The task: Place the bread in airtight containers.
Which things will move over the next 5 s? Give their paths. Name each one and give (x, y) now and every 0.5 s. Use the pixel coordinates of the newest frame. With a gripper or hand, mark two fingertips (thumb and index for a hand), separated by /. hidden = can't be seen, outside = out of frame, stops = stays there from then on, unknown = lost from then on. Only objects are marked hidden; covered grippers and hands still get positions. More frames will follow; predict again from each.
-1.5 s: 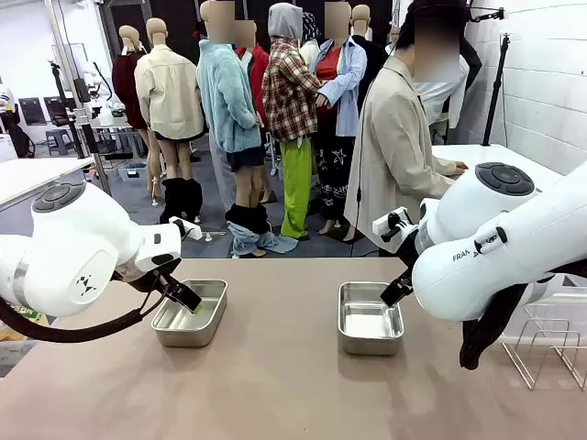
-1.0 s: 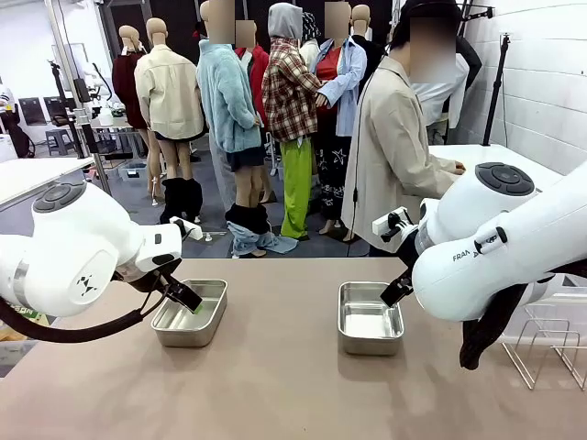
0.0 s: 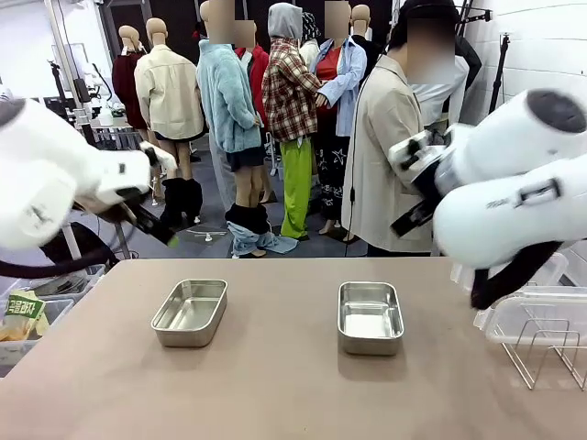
perforated metal tray: hidden hidden (478, 187) (451, 185) (429, 193) (356, 210) (337, 220) (323, 228) (323, 236) (308, 241) (313, 241)
metal tongs: hidden hidden (489, 191) (451, 189) (404, 196) (317, 207) (294, 213) (278, 219) (278, 227) (262, 233) (266, 233)
golden croissant: hidden hidden (471, 184) (448, 179) (415, 188) (339, 207) (322, 216) (309, 224) (309, 231) (293, 236) (296, 236)
golden croissant: hidden hidden (462, 176) (453, 172) (435, 182) (368, 201) (356, 213) (349, 225) (350, 231) (335, 234) (338, 233)
hand on the left: outside outside (480, 198)/(478, 204) (431, 192)/(427, 200) (379, 195)/(374, 203) (294, 201)/(289, 209) (277, 207)/(270, 214) (265, 214)/(257, 218) (261, 224)/(251, 230) (244, 232)/(234, 238) (247, 235)/(237, 241)
hand on the right: outside outside (440, 172)/(447, 170) (438, 167)/(449, 165) (433, 173)/(446, 177) (381, 193)/(393, 199) (381, 209)/(393, 214) (383, 223)/(396, 227) (383, 225)/(395, 230) (369, 225)/(381, 231) (372, 223)/(384, 228)
robot's left gripper: (170, 239)/(142, 219) (93, 217)/(59, 205) (84, 213)/(49, 204) stops
robot's right gripper: (436, 207)/(402, 226) outside/(578, 193) outside outside stops

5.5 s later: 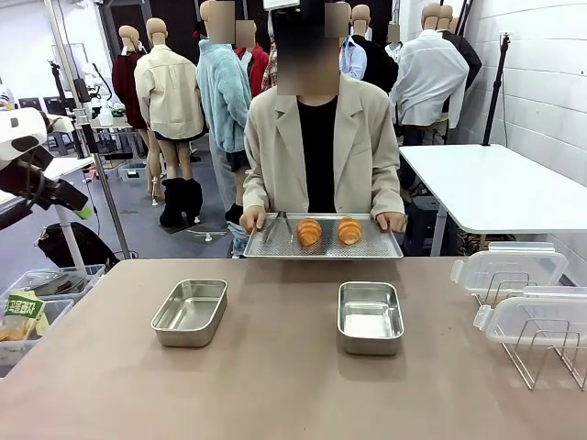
perforated metal tray: (324, 236) (334, 234) (338, 235) (339, 235) (337, 234) (335, 234) (334, 234) (332, 232) stops
metal tongs: (279, 227) (290, 225) (293, 225) (295, 225) (293, 225) (292, 225) (292, 225) (289, 223) stops
golden croissant: (308, 232) (320, 229) (323, 229) (325, 229) (323, 229) (322, 229) (321, 230) (319, 228) stops
golden croissant: (349, 230) (360, 229) (364, 230) (366, 229) (364, 229) (362, 229) (362, 229) (360, 227) (359, 224) stops
hand on the left: (260, 225)/(250, 231) (272, 221)/(262, 226) (275, 221)/(266, 225) (277, 221)/(267, 225) (275, 221)/(265, 225) (274, 222)/(264, 226) (274, 223)/(264, 226) (273, 221)/(262, 225) (271, 213)/(261, 218) (270, 202)/(260, 209) (291, 212)/(274, 217)
hand on the right: (383, 226)/(395, 230) (394, 227)/(406, 233) (401, 228)/(411, 232) (403, 228)/(412, 231) (399, 227)/(409, 231) (396, 226)/(407, 231) (396, 226)/(407, 231) outside outside outside outside
robot's left gripper: (87, 215)/(52, 206) (145, 219)/(114, 210) (160, 244)/(128, 238) (166, 253)/(135, 247) (188, 290)/(157, 287) (184, 304)/(151, 304) (183, 322)/(156, 319) (175, 321)/(164, 319) (171, 319)/(170, 319) stops
robot's right gripper: outside (555, 176)/(508, 182) (481, 238)/(440, 249) (477, 244)/(435, 254) (423, 279)/(383, 288) (420, 307)/(381, 314) (413, 313)/(380, 316) (404, 313)/(391, 314) (397, 310)/(395, 310) stops

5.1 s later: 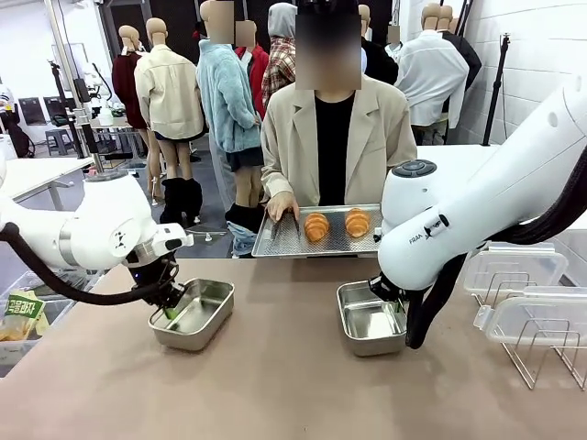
stainless steel container: (192, 314) (209, 267) (210, 271) (210, 273) (210, 273) (210, 273) (210, 272) (210, 272) (209, 274) (208, 277) (189, 300)
stainless steel container: (374, 318) (381, 266) (377, 279) stops
perforated metal tray: (328, 231) (328, 232) (325, 234) (326, 234) (328, 233) (330, 233) (325, 235) (312, 235) (308, 234) (310, 234) (326, 231)
metal tongs: (285, 222) (283, 207) (302, 212) (281, 221) (250, 232) (233, 233) (273, 205) (280, 213) (279, 214) (283, 213) (304, 207)
golden croissant: (316, 226) (314, 227) (311, 230) (282, 240) (247, 252) (220, 264) (222, 273) (222, 273) (221, 275) (220, 278) (202, 301)
golden croissant: (357, 222) (355, 224) (352, 226) (353, 226) (354, 225) (355, 224) (349, 227) (336, 227) (332, 226) (334, 226) (351, 224)
hand on the left: (296, 215)/(278, 220) (292, 203)/(272, 205) (306, 202)/(292, 208) (291, 207)/(274, 211) (268, 213)/(248, 214) (254, 214)/(233, 214) (280, 200)/(264, 207) (285, 206)/(271, 214) (282, 206)/(269, 215) (285, 204)/(272, 214) (304, 199)/(291, 206)
hand on the right: outside (387, 214)/(396, 220) outside outside outside outside outside (373, 221)/(383, 224) (370, 222)/(379, 225) (371, 221)/(380, 225) outside
robot's left gripper: (174, 316)/(173, 316) (188, 268)/(187, 268) (188, 272)/(187, 272) (188, 272)/(187, 272) (188, 272)/(187, 272) (188, 272)/(187, 272) (188, 272)/(187, 272) (188, 272)/(187, 272) (188, 272)/(187, 272) (186, 278)/(185, 278) (169, 304)/(168, 304)
robot's right gripper: (397, 309)/(395, 309) (408, 262)/(405, 262) (403, 275)/(401, 275) stops

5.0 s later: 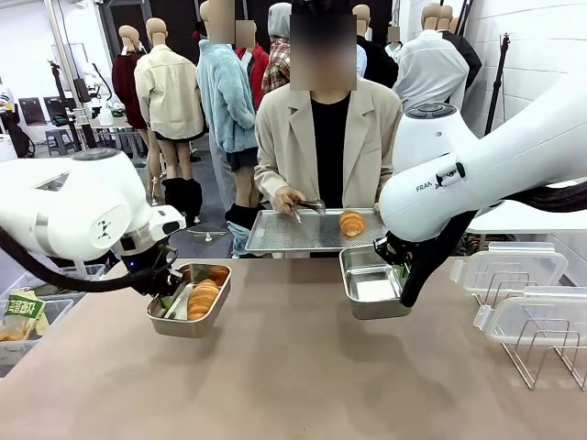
stainless steel container: (189, 300) (177, 313) (176, 315) stops
perforated metal tray: (326, 231) (328, 230) (327, 231) (326, 232) (326, 232) (326, 232) (329, 234) (331, 235) (331, 235) (339, 236) (330, 236)
metal tongs: (304, 207) (308, 206) (307, 207) (306, 207) (309, 206) (316, 205) (328, 208) (336, 208) (330, 193) (340, 233) (325, 228)
golden croissant: (202, 301) (190, 313) stops
golden croissant: (351, 224) (355, 224) (354, 224) (353, 224) (352, 225) (353, 225) (356, 226) (356, 224) (350, 205) (358, 256) (360, 266)
hand on the left: (304, 199)/(291, 206) (308, 198)/(295, 206) (307, 198)/(295, 206) (307, 199)/(294, 206) (309, 198)/(296, 205) (314, 196)/(301, 205) (324, 198)/(313, 206) (330, 196)/(321, 205) (319, 183)/(310, 192) (334, 214)/(322, 225) (321, 212)/(309, 221)
robot's left gripper: (169, 304)/(168, 304) (158, 320)/(157, 320) (159, 316)/(149, 317) (154, 277)/(125, 275) (122, 251)/(82, 249) stops

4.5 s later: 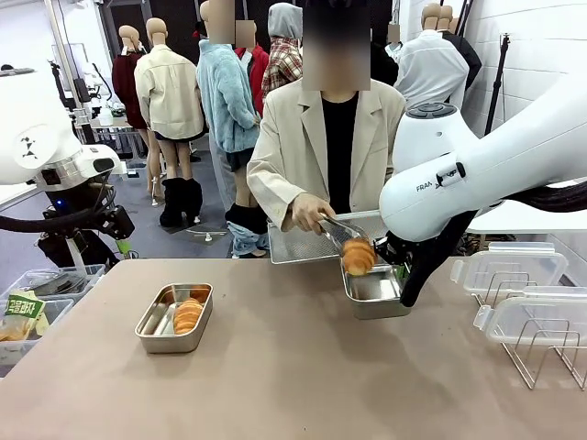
stainless steel container: (376, 281) (376, 281) (376, 281) (377, 287) (381, 299) (382, 307) stops
perforated metal tray: (339, 236) (330, 236) (321, 237) (312, 237) (302, 237) (298, 236) (305, 234) (306, 235) (316, 231) (350, 214) (378, 200)
metal tongs: (340, 233) (325, 228) (311, 223) (299, 220) (292, 219) (291, 219) (301, 222) (302, 226) (308, 221) (341, 205) (367, 192)
golden croissant: (358, 256) (360, 266) (363, 277) (366, 288) (369, 301) (371, 308) stops
hand on the left: (334, 214)/(322, 225) (321, 212)/(309, 221) (308, 210)/(296, 218) (297, 208)/(285, 216) (288, 208)/(276, 216) (286, 208)/(274, 217) (292, 210)/(281, 219) (272, 214)/(262, 225) (256, 215)/(245, 225) (301, 207)/(292, 217) (350, 200)/(344, 209)
hand on the right: outside outside outside (375, 221)/(384, 224) (367, 222)/(375, 226) (363, 222)/(371, 227) (368, 221)/(376, 225) (368, 220)/(376, 225) (370, 214)/(379, 218) (383, 196)/(394, 199) (397, 180)/(408, 182)
robot's right gripper: (403, 274)/(401, 274) (403, 274)/(401, 274) (403, 274)/(401, 274) (401, 277)/(399, 277) (405, 297)/(403, 297) (406, 302)/(403, 302) (410, 303)/(401, 303) (423, 292)/(393, 292) (446, 258)/(403, 261) (454, 250)/(410, 253) (453, 253)/(410, 256)

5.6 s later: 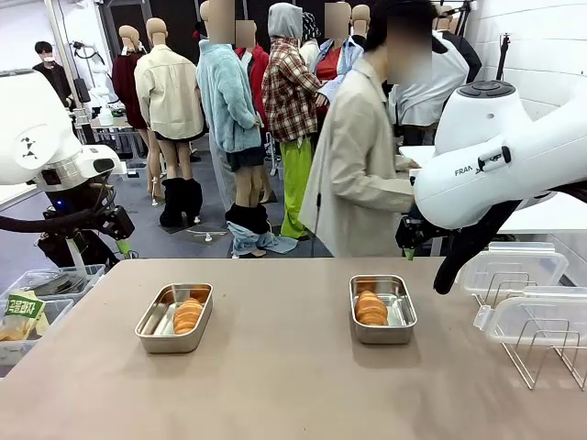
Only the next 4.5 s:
hand on the left: (427, 192)/(425, 201) outside outside outside (396, 206)/(392, 214) (333, 234)/(329, 243) (304, 250)/(300, 258) outside outside outside
hand on the right: (413, 168)/(421, 168) outside outside outside outside (405, 240)/(408, 249) outside outside outside outside

